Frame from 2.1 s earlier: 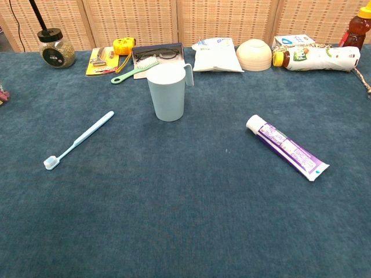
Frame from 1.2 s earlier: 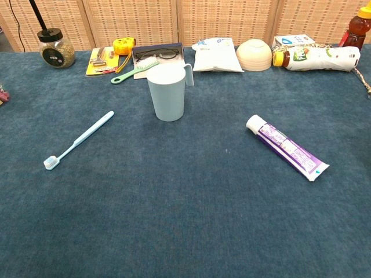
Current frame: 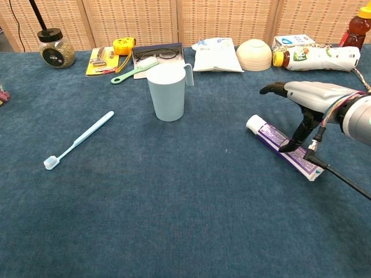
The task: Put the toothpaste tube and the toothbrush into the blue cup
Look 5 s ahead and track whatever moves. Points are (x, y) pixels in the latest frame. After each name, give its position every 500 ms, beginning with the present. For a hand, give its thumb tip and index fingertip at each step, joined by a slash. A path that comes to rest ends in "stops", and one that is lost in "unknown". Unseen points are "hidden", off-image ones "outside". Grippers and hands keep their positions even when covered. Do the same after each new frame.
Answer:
purple and white toothpaste tube: (286, 147) (286, 147) (285, 147) (278, 130) (272, 45) (219, 4) (166, 5) (164, 27) (167, 40) (166, 46) (166, 69)
right hand: (280, 150)/(260, 93) (273, 151)/(262, 108) (263, 145)/(262, 118) (259, 127)/(260, 104) (258, 33)/(267, 14) (203, 2)/(214, 0) (149, 0)/(163, 0) (149, 11)/(162, 0) (154, 26)/(168, 5) (154, 34)/(166, 11) (154, 61)/(167, 36)

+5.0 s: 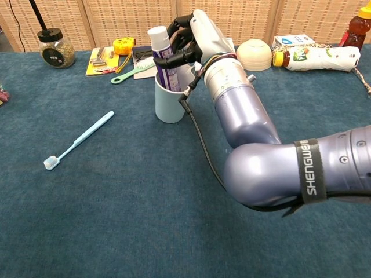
purple and white toothpaste tube: (166, 68) (167, 76) (167, 77) (167, 75) (162, 77) stops
left hand: outside outside outside outside outside outside outside (0, 99)/(36, 80) (29, 128)/(83, 112) (50, 146)/(101, 133) (54, 151)/(103, 141)
right hand: (154, 60)/(166, 36) (157, 71)/(169, 43) (156, 71)/(164, 42) (161, 63)/(160, 31) (167, 41)/(166, 10) (204, 0)/(206, 0) outside outside outside outside outside

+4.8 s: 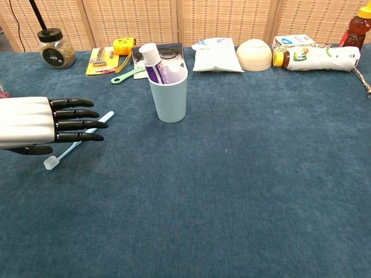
light blue toothbrush: (79, 140) (79, 140) (86, 140) (88, 140) (88, 140) (88, 140) (88, 140) (88, 140) (88, 140) (86, 139) (82, 114)
left hand: (51, 150)/(103, 138) (59, 153)/(104, 145) (78, 150)/(122, 141) (79, 150)/(113, 145) (83, 150)/(111, 147) (83, 151)/(111, 145) (81, 142)/(93, 140) (78, 145)/(93, 140) (79, 147)/(95, 142) (82, 146)/(90, 144) (80, 119)/(86, 117)

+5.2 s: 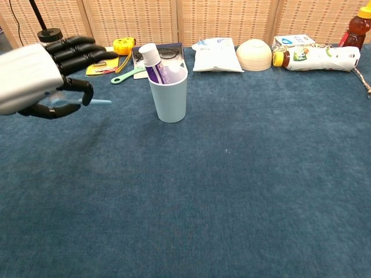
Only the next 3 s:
light blue toothbrush: (80, 101) (80, 37) (112, 2) (136, 12) (149, 29) (156, 50) (156, 74)
left hand: (79, 106)/(85, 104) (71, 41)/(78, 38) (88, 1)/(98, 0) (129, 6)/(136, 4) (146, 27)/(152, 23) (151, 37)/(158, 34) (131, 6)/(149, 6)

